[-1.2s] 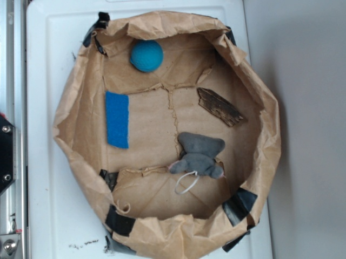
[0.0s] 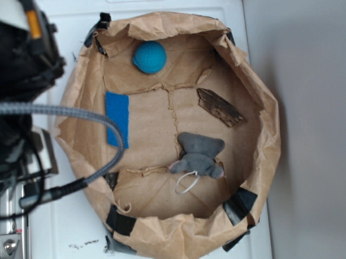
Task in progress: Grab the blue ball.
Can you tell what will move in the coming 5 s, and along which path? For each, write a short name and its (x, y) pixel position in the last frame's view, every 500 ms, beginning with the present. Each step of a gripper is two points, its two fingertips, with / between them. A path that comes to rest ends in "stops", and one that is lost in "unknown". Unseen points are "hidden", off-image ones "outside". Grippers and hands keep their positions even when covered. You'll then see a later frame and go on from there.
black robot gripper: outside outside (142, 56)/(171, 94) (142, 60)/(175, 93) (136, 67)/(172, 92) (132, 75)/(170, 91) (154, 73)/(192, 88) (147, 68)/(184, 82) (140, 63)/(176, 77) (136, 60)/(170, 75) (135, 65)/(165, 80)

